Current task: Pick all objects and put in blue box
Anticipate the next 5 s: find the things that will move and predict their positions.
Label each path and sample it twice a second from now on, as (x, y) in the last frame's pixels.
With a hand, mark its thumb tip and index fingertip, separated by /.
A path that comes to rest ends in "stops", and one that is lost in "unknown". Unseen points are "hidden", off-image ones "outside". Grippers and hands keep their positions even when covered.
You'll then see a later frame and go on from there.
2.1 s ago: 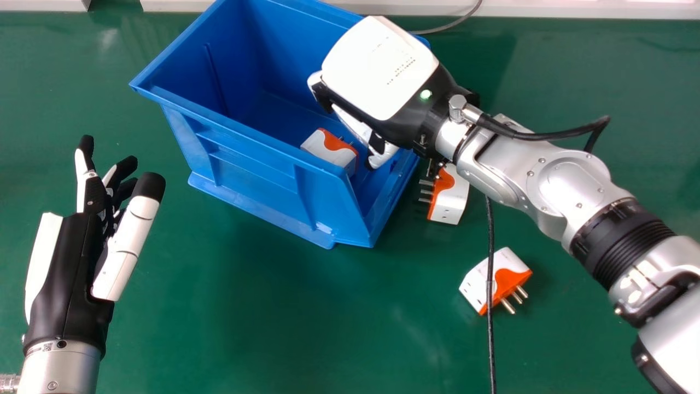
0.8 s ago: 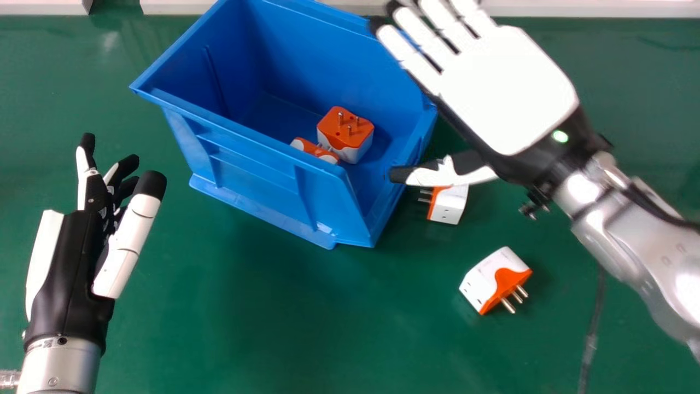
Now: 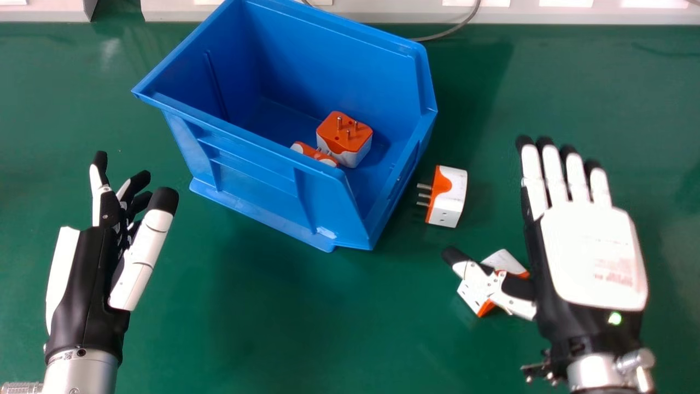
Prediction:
white and orange plug adapter: (494, 281) (494, 281) (494, 281) (493, 281) (490, 277) (503, 270) (507, 257) (486, 174) (417, 104) (374, 95) (306, 97)
left robot hand: (166, 194)/(101, 156) (163, 195)/(98, 159) (159, 195)/(95, 157) (157, 195)/(93, 156) (155, 191)/(91, 151) (156, 188)/(91, 148) (157, 185)/(91, 145) (158, 182)/(92, 144) (160, 182)/(94, 144) stops
right robot hand: (447, 254)/(523, 141) (444, 291)/(518, 198) (446, 312)/(515, 215) (446, 308)/(513, 213) (444, 301)/(499, 213) (459, 294)/(493, 231) (463, 284)/(486, 230) (440, 208)/(463, 141) (378, 152)/(385, 79) (341, 142)/(340, 73) (283, 141)/(270, 82)

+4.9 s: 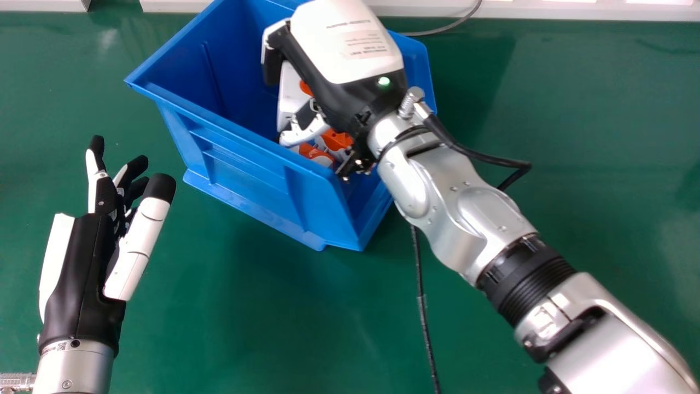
white and orange plug adapter: (311, 164) (307, 166) (301, 172) (296, 173) stops
white and orange plug adapter: (306, 95) (305, 106) (320, 118) (294, 131) (268, 143) stops
right robot hand: (282, 140)/(270, 80) (285, 147)/(269, 89) (248, 126)/(253, 16) (316, 137)/(358, 16) (383, 149)/(464, 16) (402, 181)/(461, 62) (421, 213)/(458, 107) (429, 235)/(451, 142) (434, 240)/(450, 159) (423, 233)/(444, 162) (442, 238)/(442, 167)

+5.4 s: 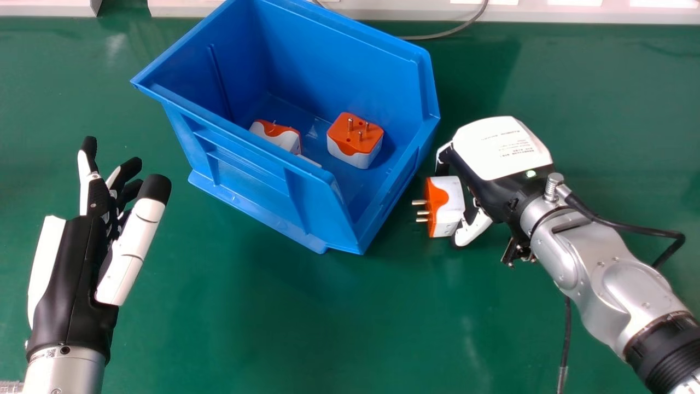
white and orange plug adapter: (275, 142) (270, 141) (268, 142) (268, 142) (268, 142) (264, 140) (255, 135) (246, 129) stops
white and orange plug adapter: (443, 207) (455, 209) (431, 144) (377, 97) (329, 95) (328, 108) (319, 127) (311, 146) stops
left robot hand: (157, 181)/(90, 141) (160, 177)/(92, 138) (161, 174)/(94, 135) (163, 174)/(96, 135) (166, 176)/(99, 139) (167, 178)/(100, 141) (169, 177)/(102, 141) (172, 176)/(104, 140) (169, 175)/(102, 138) (162, 179)/(96, 142) (150, 193)/(83, 155)
right robot hand: (456, 242)/(441, 171) (468, 243)/(453, 175) (444, 185)/(430, 100) (390, 141)/(375, 52) (345, 136)/(327, 55) (343, 136)/(333, 52) (326, 129)/(343, 26) (308, 123)/(352, 0) (412, 155)/(487, 47) (488, 177)/(572, 85) (523, 183)/(584, 111)

